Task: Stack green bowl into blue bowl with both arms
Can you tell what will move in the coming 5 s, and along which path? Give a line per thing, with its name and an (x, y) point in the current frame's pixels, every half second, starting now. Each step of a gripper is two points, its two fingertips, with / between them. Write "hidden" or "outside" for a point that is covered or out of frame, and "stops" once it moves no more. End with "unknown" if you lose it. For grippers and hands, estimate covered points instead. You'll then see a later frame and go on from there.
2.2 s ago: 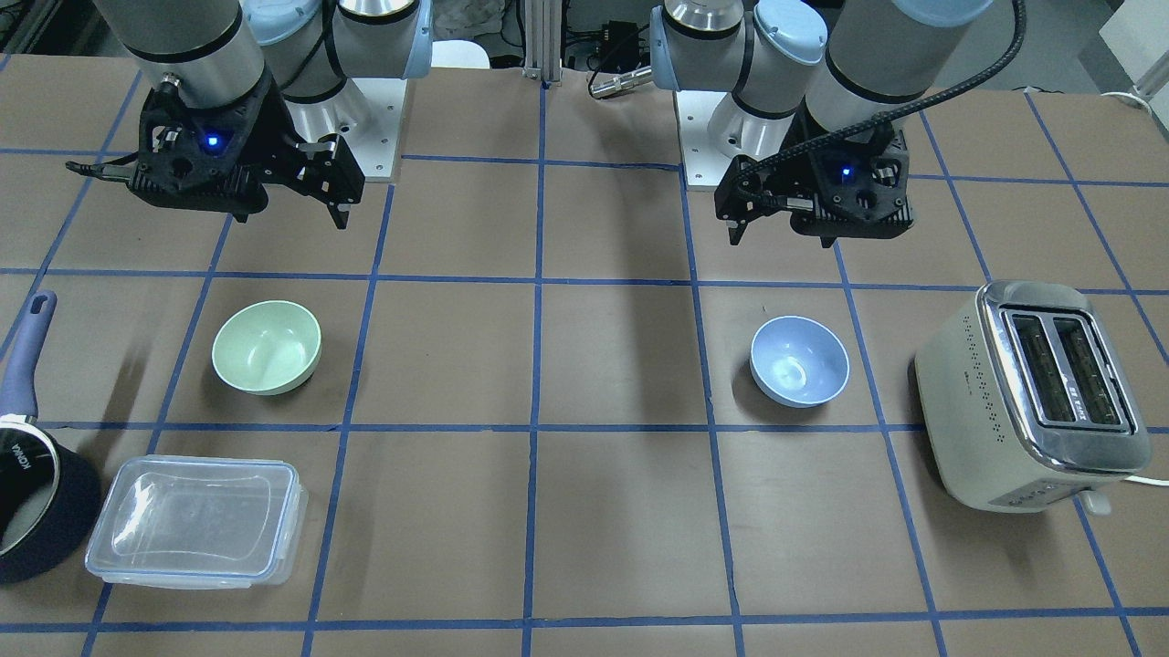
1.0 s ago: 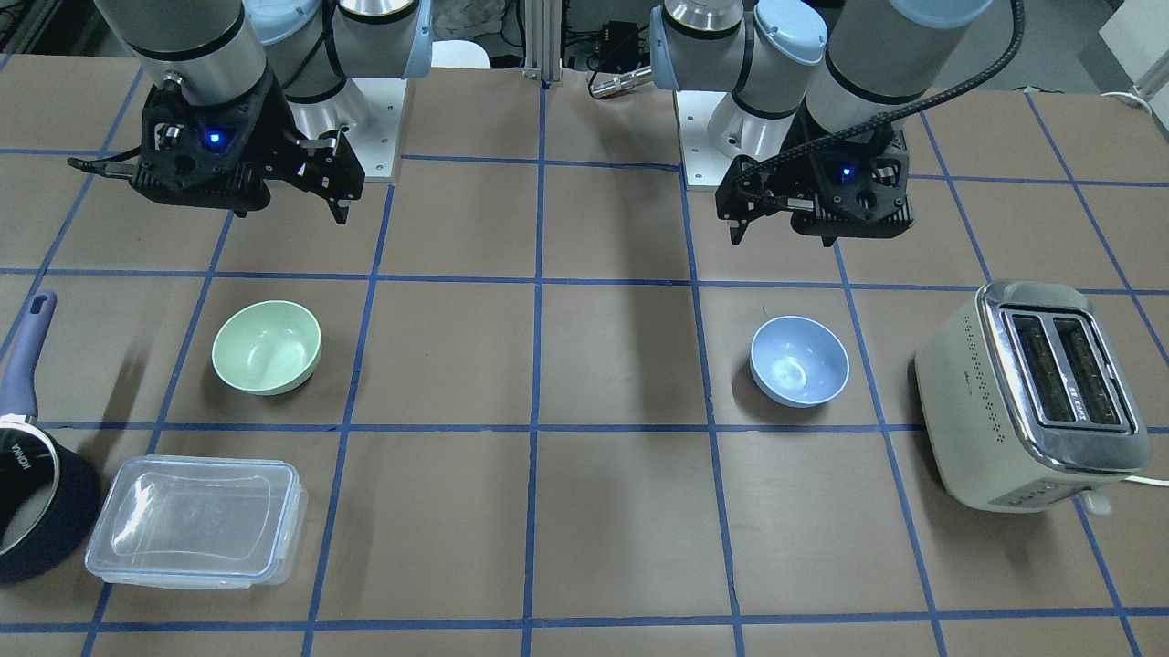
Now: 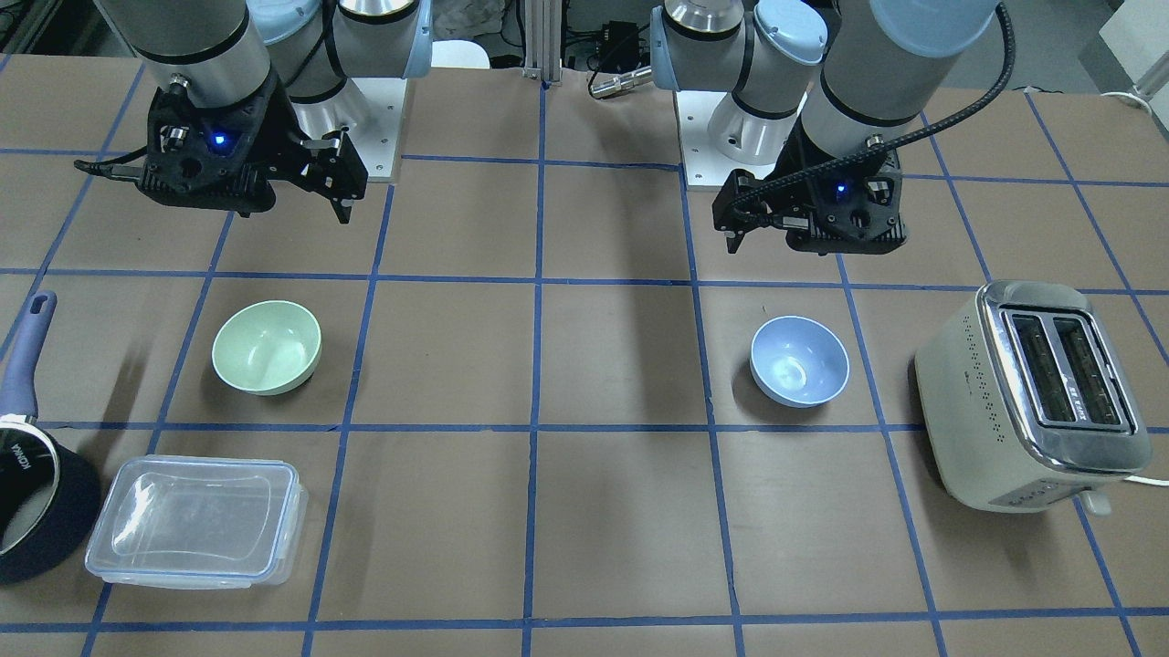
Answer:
blue bowl: (800, 361) (800, 361) (800, 361) (800, 361) (800, 361) (801, 361) (791, 367) (768, 379) (698, 389) (617, 397) (556, 406)
robot's left gripper: (815, 249)/(734, 247) (826, 264)/(746, 263) (865, 313)/(794, 318) (866, 334)/(803, 339) (867, 353)/(811, 358) (860, 357)/(821, 358) (849, 361)/(845, 361) (838, 370)/(834, 370) (709, 380)/(706, 380) (624, 398)/(620, 398) (598, 404)/(595, 404)

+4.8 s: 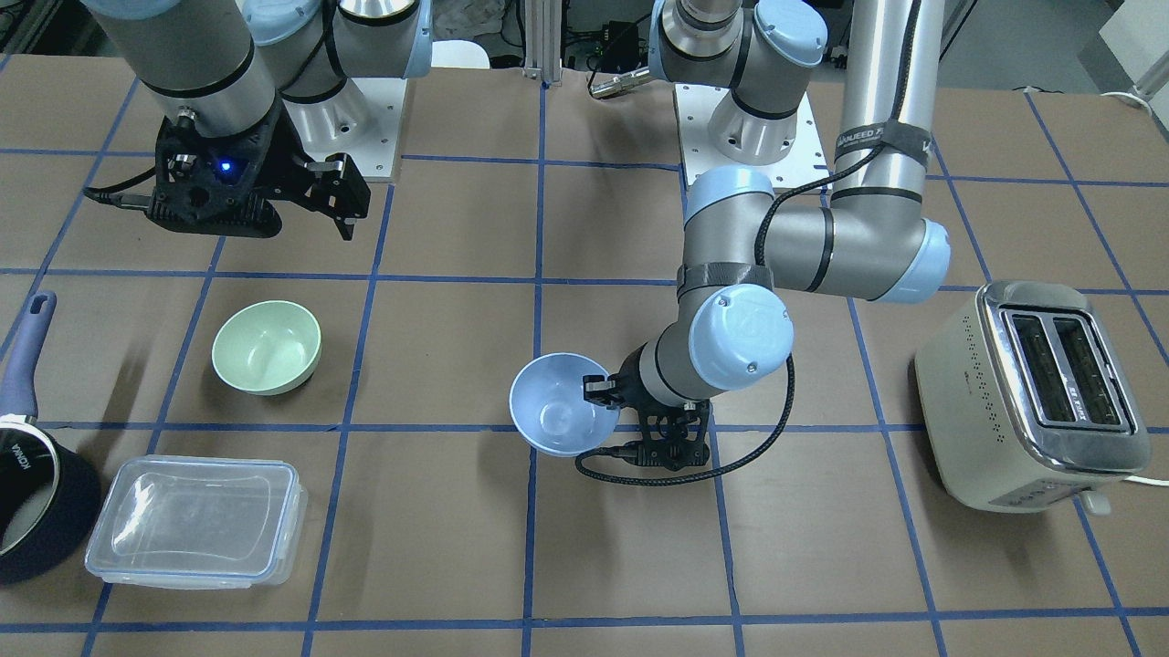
blue bowl: (563, 403) (541, 412) stops
green bowl: (267, 347) (267, 347) (267, 347) (267, 347) (267, 347) (267, 347) (257, 345) (244, 343) (209, 348) (297, 361) (387, 373)
robot's left gripper: (603, 403)/(600, 403) (591, 406)/(587, 406) (629, 414)/(583, 414) (742, 392)/(664, 388) (798, 364)/(715, 361) (805, 360)/(722, 358) (805, 359)/(722, 358) (807, 353)/(724, 351) (819, 334)/(735, 333) (842, 324)/(757, 325) (842, 322)/(759, 323)
robot's right gripper: (347, 233)/(258, 227) (347, 233)/(258, 227) (345, 235)/(257, 229) (331, 270)/(244, 264) (324, 339)/(244, 327) (332, 352)/(264, 336) (330, 350)/(267, 333) (304, 346)/(292, 343) (281, 350)/(278, 350) (321, 354)/(318, 353) (445, 374)/(442, 373)

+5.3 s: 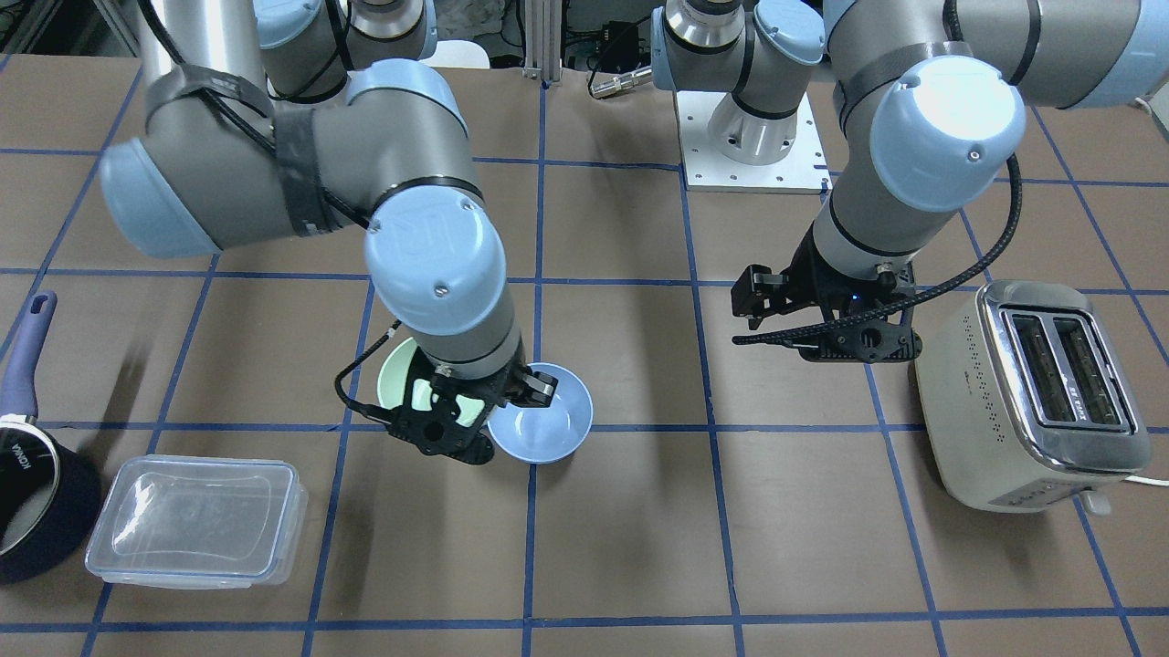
green bowl: (433, 380) (486, 381) (524, 386) (533, 399) (539, 407) stops
robot's left gripper: (839, 320)/(756, 321) (833, 319)/(752, 320) (833, 320)/(752, 321) (833, 321)/(752, 321) (835, 327)/(753, 328) (807, 313)/(724, 320) (780, 271)/(695, 262) (779, 253)/(695, 241) (791, 248)/(708, 242) (798, 259)/(713, 253) (797, 257)/(712, 251)
robot's right gripper: (495, 392)/(492, 391) (558, 401)/(555, 400) (578, 393)/(575, 392) (587, 392)/(571, 386) (593, 395)/(533, 378) (501, 369)/(417, 358) (393, 305)/(302, 302) (372, 258)/(282, 252) (365, 237)/(275, 226) stops

